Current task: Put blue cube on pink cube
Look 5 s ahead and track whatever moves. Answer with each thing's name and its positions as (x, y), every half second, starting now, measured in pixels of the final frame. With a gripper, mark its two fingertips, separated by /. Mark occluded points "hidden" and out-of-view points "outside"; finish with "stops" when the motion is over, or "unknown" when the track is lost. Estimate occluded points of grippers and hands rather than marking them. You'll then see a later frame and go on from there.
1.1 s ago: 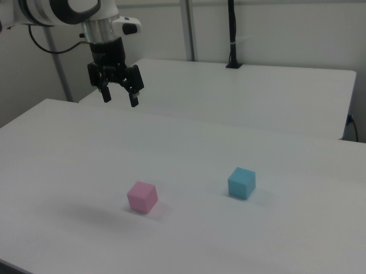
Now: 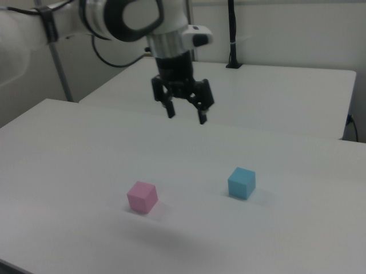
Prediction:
blue cube: (242, 183) (242, 183) (242, 183) (242, 183) (242, 183) (214, 161) (180, 133) (145, 106) (119, 131) (121, 160) (139, 180)
gripper: (202, 122)/(173, 117) (247, 165)/(220, 159) (252, 184)/(226, 178) (254, 186)/(228, 181) (252, 187)/(236, 183) (248, 158)/(231, 155) (227, 121)/(209, 118) (167, 104)/(151, 100) (112, 129)/(96, 126) (137, 169)/(122, 165) (149, 183)/(134, 179)

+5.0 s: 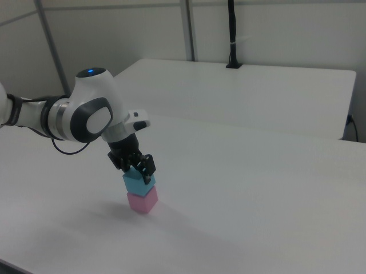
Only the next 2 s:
gripper: (149, 183)/(134, 179) (149, 184)/(135, 180) (153, 182)/(130, 176) (145, 131)/(122, 127) (142, 103)/(117, 100)

